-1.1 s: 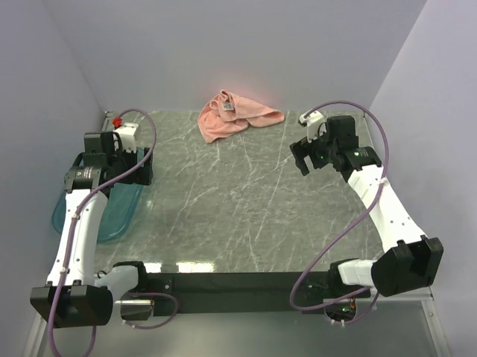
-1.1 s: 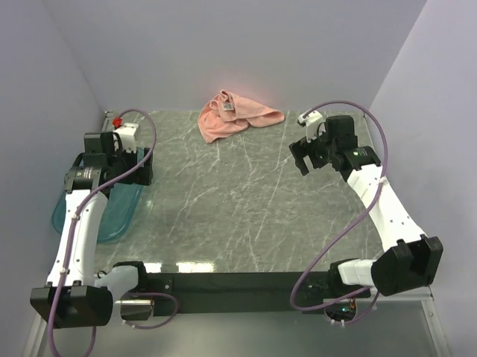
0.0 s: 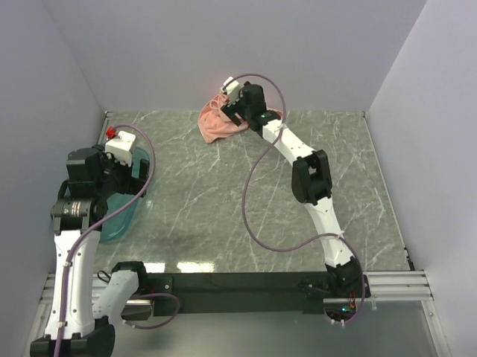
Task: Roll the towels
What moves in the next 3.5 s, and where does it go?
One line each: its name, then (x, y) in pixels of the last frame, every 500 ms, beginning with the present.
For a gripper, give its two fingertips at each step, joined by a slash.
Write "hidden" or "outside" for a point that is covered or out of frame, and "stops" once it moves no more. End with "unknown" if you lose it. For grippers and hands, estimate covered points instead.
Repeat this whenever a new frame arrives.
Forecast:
pink towel: (235, 116) (235, 116) (239, 125) (268, 165) (278, 186) (275, 182) (261, 194) (253, 206)
robot's left gripper: (119, 167)/(148, 177) (117, 174)/(147, 182) (129, 166)/(154, 174) (178, 166)/(189, 169) (212, 181)/(224, 183) (228, 172)/(228, 172) (200, 184)/(200, 184) (183, 196)/(191, 203)
robot's right gripper: (235, 114)/(250, 98) (240, 103)/(244, 99) (256, 107)/(256, 107) (296, 154)/(296, 154) (319, 189)/(319, 189) (324, 179)/(324, 179) (314, 208)/(314, 208) (320, 206)/(326, 198)

